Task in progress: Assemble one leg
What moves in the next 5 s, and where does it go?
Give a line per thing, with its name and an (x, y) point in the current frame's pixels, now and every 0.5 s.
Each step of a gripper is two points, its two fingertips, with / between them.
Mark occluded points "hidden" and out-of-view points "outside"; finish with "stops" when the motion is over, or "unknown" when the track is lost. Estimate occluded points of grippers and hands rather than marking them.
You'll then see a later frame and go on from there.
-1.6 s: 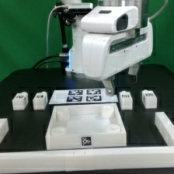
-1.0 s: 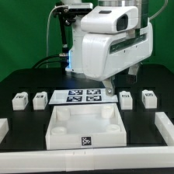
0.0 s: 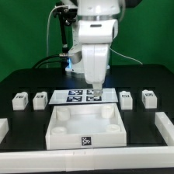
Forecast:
white square tabletop: (86, 126) (86, 127) (87, 128) (89, 128) (91, 128) (107, 132) (120, 135) (125, 135) (128, 136) stops
gripper: (98, 94)/(99, 84) (86, 114)/(82, 103) (85, 117)/(83, 110) (84, 114)/(83, 113) (84, 114)/(83, 113) (99, 116)/(98, 115) (115, 120)/(114, 119) (118, 120)/(118, 119) (119, 121)/(118, 118) (120, 126)/(117, 114) (120, 126)/(116, 114)

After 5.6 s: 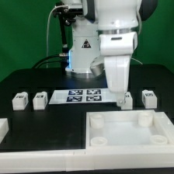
white table leg with marker tags: (149, 99) (149, 99) (149, 99) (149, 99) (149, 99) (149, 99) (149, 99) (150, 99) (151, 99) (150, 93) (148, 75)
gripper: (124, 101)/(126, 92) (134, 97)/(150, 90) (140, 96)/(164, 91) (140, 95)/(164, 91) (139, 92)/(163, 89) (140, 94)/(164, 90) (140, 99)/(162, 97) (145, 100)/(159, 99) (147, 100)/(157, 99) (146, 97)/(156, 96) (142, 76)/(154, 73)

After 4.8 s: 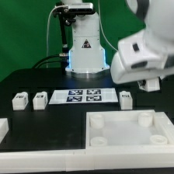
white table leg with marker tags: (149, 83) (147, 69) (145, 71) (145, 70) (150, 86) (156, 101) (160, 116) (159, 120) (159, 122) (157, 122) (157, 122)
gripper: (144, 84)/(155, 82) (141, 67)/(153, 65) (133, 65)/(146, 63) (132, 63)/(147, 62) (137, 74)/(152, 72) (150, 95)/(165, 93) (152, 107)/(166, 104) (151, 111)/(166, 108) (151, 115)/(165, 112) (142, 117)/(172, 111) (142, 117)/(172, 111)

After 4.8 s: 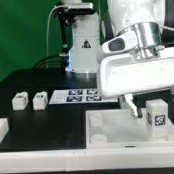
gripper: (142, 117)/(172, 111) (141, 110)/(172, 104) (145, 105)/outside (145, 115)/outside (150, 116)/(172, 109) (149, 115)/(165, 113) (153, 115)/(166, 117) (158, 114)/(168, 118) (146, 113)/outside (143, 119)/outside (153, 118)/(172, 114)

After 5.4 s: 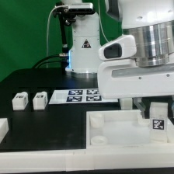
gripper: (151, 117)/(168, 117) (154, 116)/(164, 120) (154, 115)/(166, 121) (144, 116)/outside (145, 119)/outside (154, 116)/(172, 115) (155, 115)/(168, 118) (157, 115)/(168, 120) (144, 115)/outside (141, 123)/(172, 114) (150, 119)/(167, 117)

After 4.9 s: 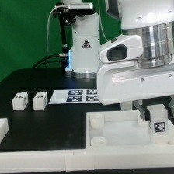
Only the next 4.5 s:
white square tabletop: (128, 136) (128, 136) (128, 136) (128, 136) (128, 136) (128, 136) (125, 135) (116, 130) (110, 128) (110, 129)
white table leg with marker tags: (158, 125) (158, 125) (158, 125) (160, 125) (160, 125) (160, 125) (156, 125) (140, 125) (133, 124) (136, 124)
gripper: (149, 120)/(168, 116) (149, 117)/(164, 118) (152, 115)/(161, 120) (155, 114)/(162, 120) (143, 115)/(172, 121) (144, 118)/outside (152, 117)/(171, 116) (136, 115)/(150, 119) (125, 114)/(140, 121) (126, 107)/(152, 118)

